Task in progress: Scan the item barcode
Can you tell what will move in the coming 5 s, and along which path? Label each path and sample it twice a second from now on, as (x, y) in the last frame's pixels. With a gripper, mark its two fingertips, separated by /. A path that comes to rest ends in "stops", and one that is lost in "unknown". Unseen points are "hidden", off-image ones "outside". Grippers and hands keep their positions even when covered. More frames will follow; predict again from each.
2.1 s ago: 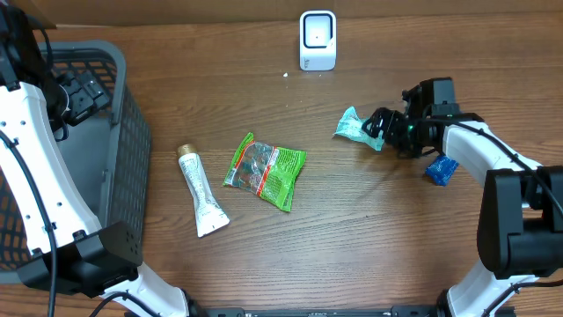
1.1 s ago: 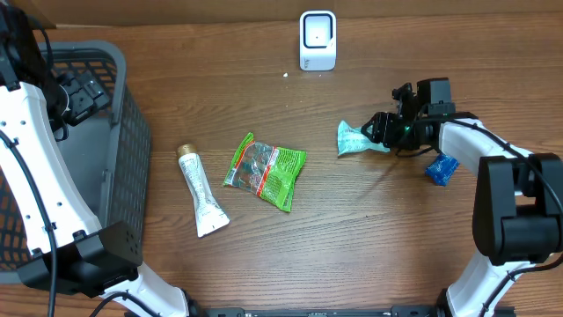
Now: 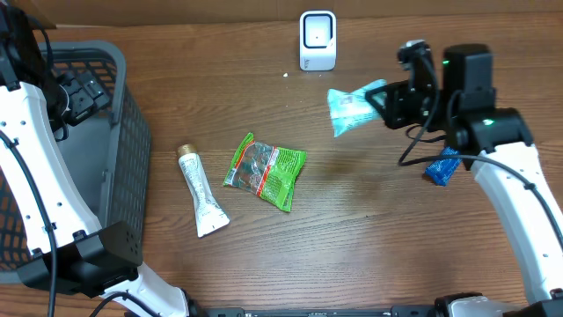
light teal packet: (357, 107) (343, 90) (348, 59) hidden (328, 3) (324, 8) (322, 18) (329, 12) (331, 6) (326, 19) (358, 49)
robot's right gripper: (365, 96)/(369, 95) (353, 78)/(356, 76) (358, 58)/(361, 56) outside outside (321, 8)/(322, 6) (321, 16)/(321, 15) (325, 9)/(326, 8) (327, 2)/(327, 1) (317, 26)/(317, 24) (309, 73)/(309, 71)

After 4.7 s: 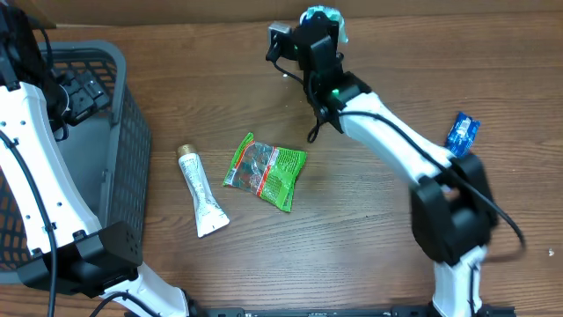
light teal packet: (324, 24) (381, 66) (439, 108) (480, 138) (491, 146) stops
green snack bag: (266, 172) (266, 172) (266, 172) (266, 172) (266, 172) (266, 172) (262, 172) (255, 173) (270, 171) (305, 166) (308, 166)
robot's right gripper: (320, 21)/(320, 19) (339, 73)/(341, 72) (468, 103)/(470, 104) (506, 139)/(507, 142) (482, 101)/(499, 136) (331, 99)/(359, 111) (283, 152)/(311, 165) (258, 165)/(280, 173) (277, 174)/(277, 174) (322, 163)/(334, 167) (323, 122)/(354, 117)

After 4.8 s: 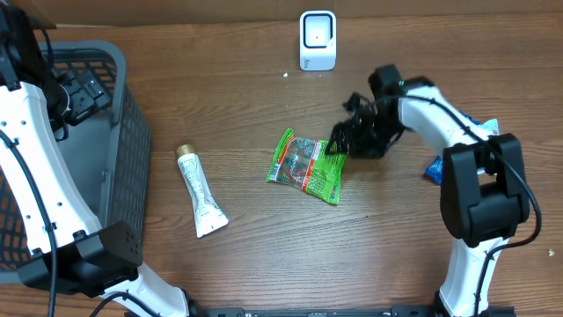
green snack bag: (308, 166) (308, 166) (309, 166) (310, 175) (309, 164) (311, 166) (303, 170) (304, 155) (328, 99) (372, 72) (375, 66)
robot's right gripper: (326, 153)/(349, 156) (306, 138)/(332, 117) (301, 165)/(318, 144) (315, 170)/(315, 170) (314, 157)/(314, 157) (294, 137)/(322, 139) (300, 150)/(302, 151) (304, 139)/(304, 139) (328, 85)/(328, 85) (375, 53)/(375, 53) (368, 55)/(368, 55)

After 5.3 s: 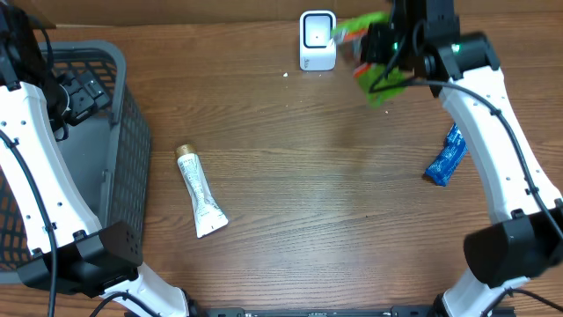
green snack bag: (376, 58) (362, 37) (353, 19) (356, 19) (349, 20) (355, 23) (378, 44) (434, 95) (469, 126) stops
robot's right gripper: (367, 36)/(367, 36) (358, 2)/(358, 2) outside (341, 8)/(341, 8) (336, 10)/(336, 10) (337, 22)/(337, 22) (401, 27)/(401, 27) (483, 95)/(485, 97) (494, 99)/(509, 117) (306, 74)/(341, 78) (203, 190)/(227, 172)

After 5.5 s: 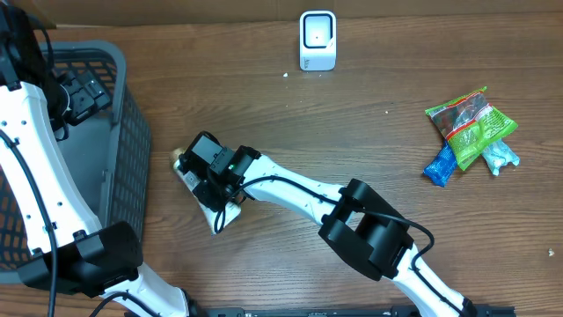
white tube with gold cap: (204, 190) (239, 169) (282, 146) (293, 140) (290, 139) (301, 121) (314, 91) (339, 56) (366, 26) (357, 16) (349, 7)
robot's right gripper: (203, 199)/(213, 189) (224, 184)/(224, 184) (294, 144)/(303, 145) (303, 125)/(322, 128) (290, 139)/(298, 141) (303, 134)/(303, 134) (322, 81)/(322, 81) (342, 69)/(342, 69) outside outside (345, 8)/(345, 8)

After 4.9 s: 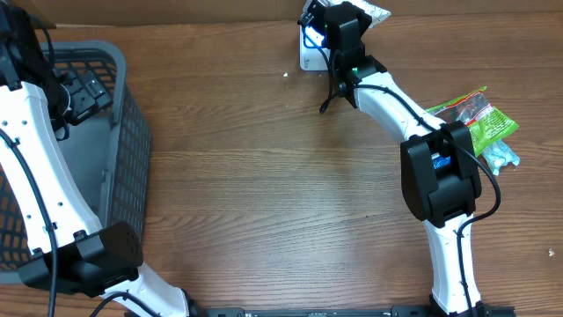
white tube with gold cap: (350, 7) (343, 16) (344, 13) (343, 10) (338, 20) (335, 38) (310, 65) (366, 105) (496, 161) (501, 199) (501, 201)
robot's left gripper: (57, 138)/(104, 107) (57, 138)/(104, 107) (58, 137)/(105, 107) (58, 137)/(105, 107) (58, 137)/(105, 107) (58, 137)/(105, 107) (58, 137)/(105, 107) (58, 137)/(105, 107) (58, 137)/(105, 107) (56, 125)/(102, 94) (93, 111)/(140, 84)
robot's right gripper: (348, 8)/(348, 8) (344, 21)/(344, 21) (352, 22)/(352, 22) (341, 17)/(341, 17) (341, 21)/(341, 21) (341, 38)/(341, 38) (316, 75)/(316, 75) (395, 82)/(395, 82) (500, 156)/(500, 156) (476, 124)/(494, 144) (452, 93)/(477, 109)

